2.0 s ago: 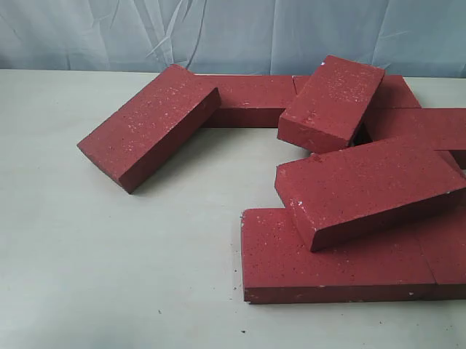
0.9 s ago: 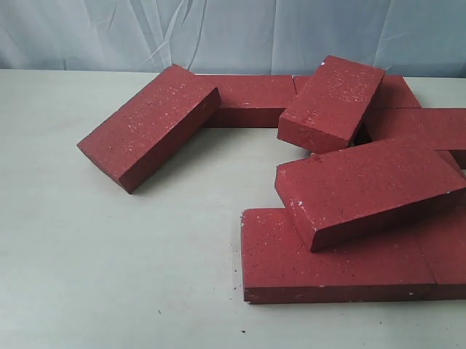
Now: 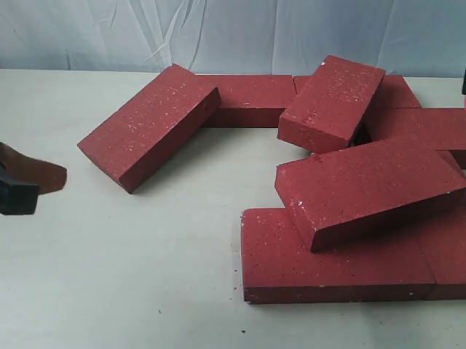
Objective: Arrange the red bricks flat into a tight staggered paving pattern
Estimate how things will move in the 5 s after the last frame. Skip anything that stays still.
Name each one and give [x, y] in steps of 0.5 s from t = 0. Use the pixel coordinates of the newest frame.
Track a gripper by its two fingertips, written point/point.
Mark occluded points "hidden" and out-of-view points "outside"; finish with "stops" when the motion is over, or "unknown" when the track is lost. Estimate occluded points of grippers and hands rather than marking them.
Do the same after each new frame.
red brick: [371, 190] [371, 190] [371, 190] [371, 190] [371, 190] [371, 190] [371, 190] [358, 181] [309, 161] [235, 154] [204, 157]
robot's left gripper: [62, 180]/[62, 180] [126, 214]/[126, 215] [184, 225]/[184, 225] [252, 226]/[252, 226] [279, 224]/[280, 224] [280, 228]/[280, 228] [292, 220]/[293, 220] [295, 202]/[295, 202] [205, 174]/[205, 174] [136, 178]/[137, 178] [126, 166]/[126, 166]
robot's right gripper: outside [459, 108]/[459, 108] outside outside outside outside [450, 173]/[450, 173] [448, 164]/[448, 164] [382, 149]/[382, 149] [306, 141]/[306, 141] [287, 146]/[287, 146]

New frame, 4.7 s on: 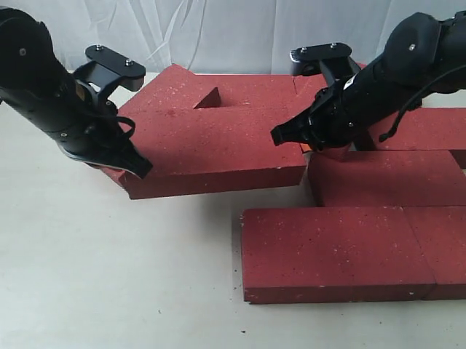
red brick: [206, 151] [202, 161] [202, 167] [203, 171] [203, 171] [201, 173] [197, 176] [197, 177] [197, 181] stops
red brick: [149, 127] [149, 127] [149, 127] [149, 127] [149, 127] [138, 129] [122, 131] [119, 131] [113, 131] stops
robot's left gripper: [127, 167]/[127, 167] [115, 155]/[115, 155] [88, 162]/[88, 162] [7, 147]/[8, 147] [33, 136]/[34, 136] [40, 128]/[41, 128] [40, 127]/[40, 127] [41, 125]/[42, 125] [40, 121]/[41, 121] [64, 131]/[65, 131] [81, 137]/[81, 137]
robot's right gripper: [292, 149]/[292, 149] [284, 148]/[284, 148] [295, 141]/[295, 141] [137, 149]/[137, 149] [201, 97]/[201, 97] [188, 113]/[188, 113] [135, 105]/[135, 105] [188, 105]/[188, 105] [137, 97]/[137, 97] [196, 131]/[196, 131] [172, 116]/[172, 116]

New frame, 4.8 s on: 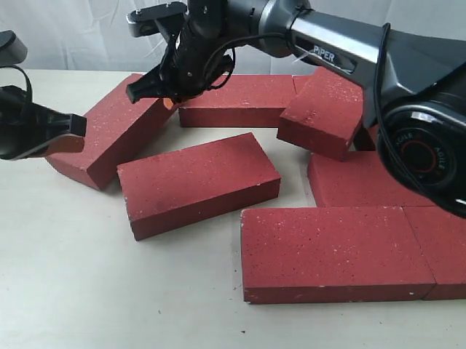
red brick: [198, 184] [198, 184] [198, 184] [198, 184] [198, 184] [199, 179] [200, 172] [201, 164] [202, 168] stops
red brick: [113, 131] [112, 126] [112, 122] stops
robot's left gripper: [80, 143]/[80, 143] [88, 120]/[88, 120] [89, 114]/[89, 114] [90, 112]/[91, 112] [93, 114]/[94, 114] [95, 113]/[95, 113] [95, 114]/[96, 114] [95, 113]/[96, 113] [101, 123]/[101, 123] [106, 128]/[106, 128] [105, 133]/[105, 133]
robot's right gripper: [167, 106]/[167, 106] [160, 109]/[160, 109] [139, 106]/[139, 106] [188, 127]/[188, 127] [185, 197]/[185, 197] [177, 232]/[177, 232] [180, 222]/[180, 222] [181, 184]/[181, 184] [212, 145]/[212, 145] [219, 161]/[219, 161] [230, 152]/[230, 152]

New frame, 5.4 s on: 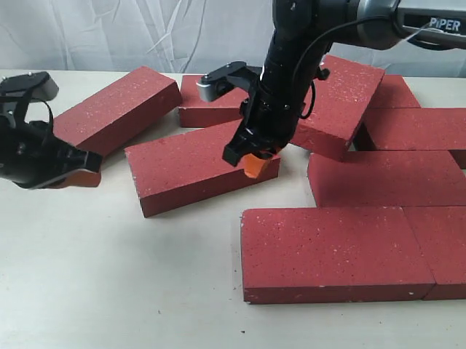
red brick: [202, 168] [206, 165] [212, 159] [213, 153] [214, 149] [218, 147] [221, 146] [226, 143] [229, 142] [231, 142] [235, 140]
robot's left gripper: [97, 179]/[97, 179] [132, 198]/[132, 198] [140, 171]/[141, 171] [140, 165]/[140, 165] [144, 144]/[145, 144] [140, 131]/[140, 131] [145, 155]/[145, 155] [157, 149]/[158, 149] [162, 146]/[163, 146] [162, 151]/[162, 151] [167, 148]/[167, 148]
robot's right gripper: [247, 175]/[247, 175] [246, 194]/[246, 194] [240, 183]/[240, 183] [236, 164]/[236, 164] [241, 167]/[241, 167] [236, 162]/[236, 162] [245, 180]/[245, 180] [240, 173]/[240, 173] [242, 164]/[242, 164] [243, 164]/[243, 164] [246, 163]/[246, 163]

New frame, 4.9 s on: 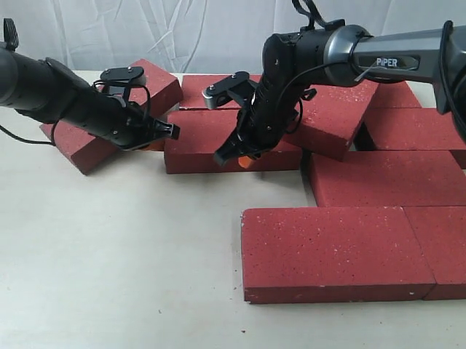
red brick: [233, 140] [244, 140] [242, 137] [242, 138] [245, 138] [241, 138] [242, 139] [242, 139] [244, 139] [257, 140] [262, 141]
red brick: [112, 116] [112, 114] [112, 115] [112, 115] [112, 114] [112, 114] [112, 114] [112, 115] [114, 113] [122, 101] [118, 100]
robot's left gripper: [167, 147]/[167, 147] [176, 146]/[177, 146] [176, 136]/[177, 136] [161, 151]/[161, 151] [162, 143]/[163, 143] [166, 149]/[166, 149] [167, 150]/[168, 150] [166, 144]/[167, 144] [168, 139]/[169, 139] [191, 144]/[191, 144] [194, 144]/[194, 144]
robot's right gripper: [245, 163]/[245, 163] [259, 160]/[259, 160] [257, 157]/[257, 157] [257, 160]/[257, 160] [261, 156]/[261, 156] [254, 161]/[254, 161] [258, 160]/[258, 160] [261, 166]/[261, 166] [262, 166]/[262, 166] [288, 143]/[288, 143] [309, 139]/[309, 139]

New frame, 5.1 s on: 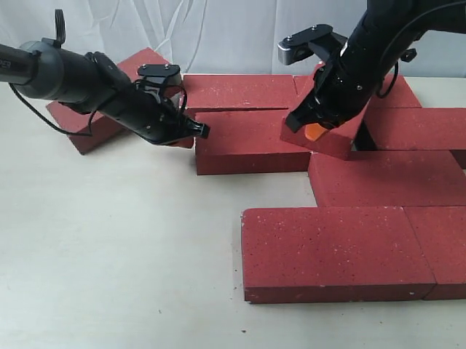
red brick: [262, 141] [275, 138] [282, 139] [291, 139] [302, 139] stops
red brick: [116, 101] [116, 100] [115, 100] [115, 100] [116, 100] [116, 100] [116, 100] [116, 100] [116, 100] [122, 105] [131, 111]
robot's left gripper: [192, 143]/[192, 144] [206, 142]/[207, 142] [215, 146]/[215, 146] [226, 146]/[226, 147] [238, 147]/[238, 147] [241, 146]/[241, 146] [226, 151]/[227, 151] [185, 95]/[185, 95] [30, 38]/[30, 38] [105, 63]/[106, 63] [117, 88]/[117, 88]
robot's right gripper: [309, 136]/[309, 136] [355, 109]/[355, 109] [355, 108]/[355, 108] [353, 107]/[353, 107] [353, 107]/[353, 107] [351, 107]/[351, 107] [350, 107]/[350, 107] [303, 101]/[303, 101] [218, 145]/[218, 145] [204, 162]/[204, 162] [204, 164]/[204, 164]

